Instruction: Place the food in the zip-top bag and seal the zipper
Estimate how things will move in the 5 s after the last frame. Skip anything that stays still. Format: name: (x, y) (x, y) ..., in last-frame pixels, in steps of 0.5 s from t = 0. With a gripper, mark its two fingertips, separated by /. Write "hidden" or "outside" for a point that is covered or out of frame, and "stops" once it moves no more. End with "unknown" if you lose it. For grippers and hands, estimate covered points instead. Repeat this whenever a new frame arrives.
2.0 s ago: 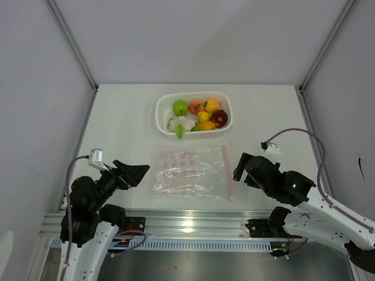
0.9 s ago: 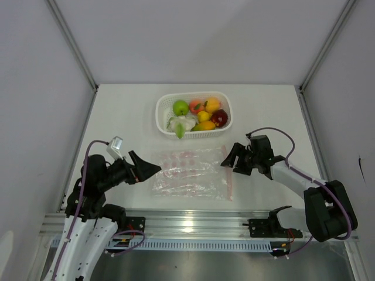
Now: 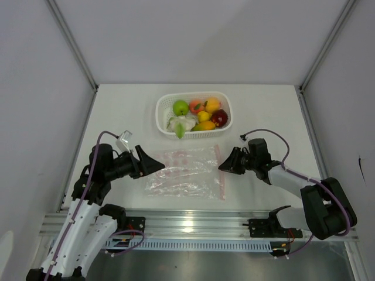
clear zip-top bag: (185, 173) (185, 173) (185, 173) (185, 173) (182, 172) (168, 167) (155, 171) (152, 173) (150, 174) stops
robot's left gripper: (156, 168)/(164, 165) (157, 168)/(165, 165) (158, 168)/(166, 165) (159, 167)/(167, 165) (159, 168)/(167, 165) (164, 160)/(172, 158) (165, 152)/(176, 150) (167, 152)/(180, 150) (167, 154)/(180, 153) (174, 155)/(175, 155) (171, 155)/(171, 155)
robot's right gripper: (219, 167)/(221, 168) (218, 171)/(222, 172) (219, 173)/(223, 174) (221, 174)/(225, 175) (218, 177)/(219, 177) (199, 163)/(199, 163) (185, 169)/(185, 169) (181, 168)/(181, 168) (179, 167)/(179, 167) (178, 169)/(178, 169) (178, 168)/(185, 165)

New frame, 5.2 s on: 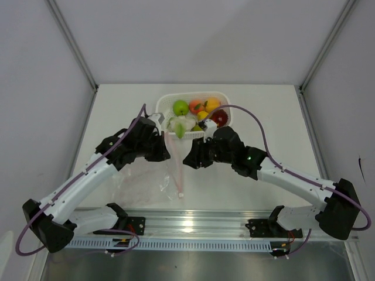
clear zip-top bag: (147, 173) (148, 172) (155, 167) (156, 165) (154, 164) (153, 165) (152, 164) (142, 163) (136, 159) stops
robot's left gripper: (169, 156)/(169, 156) (169, 157)/(169, 157) (158, 159)/(158, 159) (155, 161)/(155, 161) (154, 162)/(163, 163) (158, 162)/(161, 162) (148, 163)/(148, 163) (141, 154)/(141, 154) (144, 149)/(144, 149) (146, 151)/(146, 151) (147, 152)/(147, 152)
robot's right gripper: (183, 162)/(190, 159) (173, 169)/(179, 167) (179, 160)/(179, 160) (179, 157)/(179, 157) (169, 159)/(169, 159) (165, 161)/(165, 161) (176, 153)/(176, 153) (161, 151)/(175, 142) (173, 115)/(188, 111) (175, 126)/(190, 118) (172, 125)/(186, 115)

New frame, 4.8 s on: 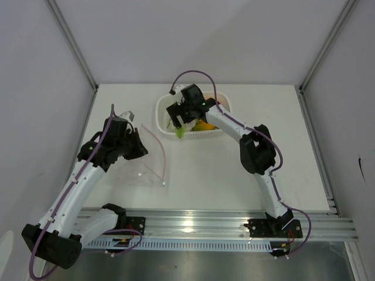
clear zip-top bag: (137, 161) (137, 162) (137, 162) (137, 162) (139, 160) (143, 155) (148, 151) (150, 149) (151, 150) (150, 154) (148, 158)
white cauliflower with green leaves: (182, 125) (181, 125) (182, 124) (186, 122) (190, 116) (189, 108) (179, 125) (173, 131) (165, 137) (164, 138) (163, 140)
robot's left gripper: (147, 152)/(147, 152) (147, 152)/(147, 152) (148, 153)/(148, 153) (148, 153)/(148, 153) (150, 152)/(150, 152) (154, 145)/(154, 145) (157, 141)/(157, 141) (160, 138)/(160, 138) (160, 138)/(160, 138) (156, 141)/(156, 141) (154, 145)/(154, 145)
robot's right gripper: (174, 125)/(188, 115) (172, 128)/(185, 118) (175, 127)/(184, 121) (181, 120)/(187, 117) (187, 105)/(193, 106) (189, 96)/(192, 99) (182, 121)/(183, 125) (178, 122)/(178, 127) (171, 129)/(172, 134) (165, 130)/(169, 134) (164, 135)/(170, 137)

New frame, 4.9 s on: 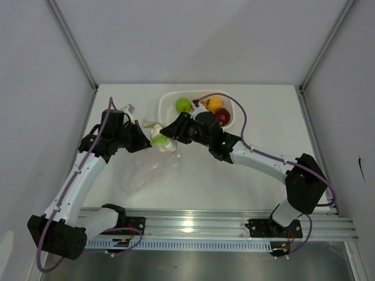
clear zip-top bag: (148, 157) (145, 163) (148, 160) (157, 150) (164, 146) (163, 147) (163, 150) (162, 153) stops
white cauliflower with green leaves: (163, 138) (165, 150) (168, 157) (166, 157) (169, 155) (167, 155) (165, 157) (164, 159) stops
orange with green leaf: (214, 104) (214, 104) (214, 104) (214, 104) (214, 104) (214, 104) (214, 104) (214, 104) (216, 105) (216, 104) (215, 96)
robot's left gripper: (153, 145)/(153, 145) (159, 144)/(159, 144) (160, 142)/(160, 142) (161, 140)/(161, 140) (162, 136)/(162, 136) (160, 133)/(160, 133) (161, 137)/(161, 137) (165, 138)/(165, 138) (165, 138)/(165, 138) (165, 140)/(165, 140) (165, 141)/(165, 141)
robot's right gripper: (162, 132)/(168, 134) (162, 146)/(170, 146) (159, 159)/(168, 155) (162, 152)/(177, 144) (199, 112)/(217, 110) (197, 118)/(215, 117) (198, 110)/(214, 106) (210, 104)/(226, 99) (210, 106)/(226, 102) (209, 104)/(224, 101) (208, 92)/(225, 89)

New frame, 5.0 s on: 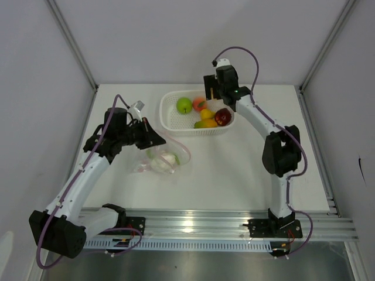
clear zip-top bag: (161, 155) (163, 153) (163, 152) (163, 152) (161, 153) (164, 152) (167, 151) stops
orange with green leaf: (216, 93) (199, 120) (186, 141) (178, 148) (175, 150) (177, 151) (178, 152) (179, 153) stops
robot's left gripper: (165, 141)/(165, 141) (167, 140)/(167, 140) (168, 138)/(168, 138) (168, 138)/(168, 138) (169, 138)/(169, 138) stops
robot's right gripper: (209, 93)/(225, 90) (193, 126)/(209, 118) (182, 150)/(194, 143) (173, 152)/(184, 147) (170, 155)/(182, 151) (172, 151)/(186, 145) (178, 147)/(193, 141) (204, 112)/(222, 111) (207, 113)/(223, 112) (200, 135)/(209, 134) (193, 150)/(201, 149)

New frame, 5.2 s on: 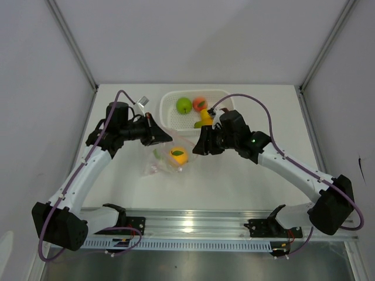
clear zip-top bag: (169, 153) (169, 153) (179, 139) (172, 149) (164, 159) (161, 161) (162, 158) (162, 156) stops
white cauliflower with green leaves: (167, 159) (166, 159) (182, 149) (171, 160) (159, 171) (156, 173) (160, 167) (162, 164) stops
orange with green leaf: (179, 156) (179, 156) (183, 151) (175, 163) (166, 175) (166, 179) (172, 175) (175, 173) stops
robot's left gripper: (172, 139)/(172, 139) (172, 139)/(172, 139) (167, 135)/(167, 135) (163, 140)/(163, 140) (159, 167)/(159, 167) (153, 152)/(153, 152) (151, 153)/(151, 153) (150, 154)/(150, 154) (151, 152)/(151, 152) stops
robot's right gripper: (193, 151)/(201, 150) (193, 153)/(193, 153) (190, 130)/(190, 130) (185, 140)/(185, 140) (187, 157)/(187, 157) (172, 140)/(181, 135) (193, 105)/(206, 102) (186, 94)/(200, 93) (173, 102)/(188, 97) (177, 110)/(191, 104) (174, 112)/(188, 106)

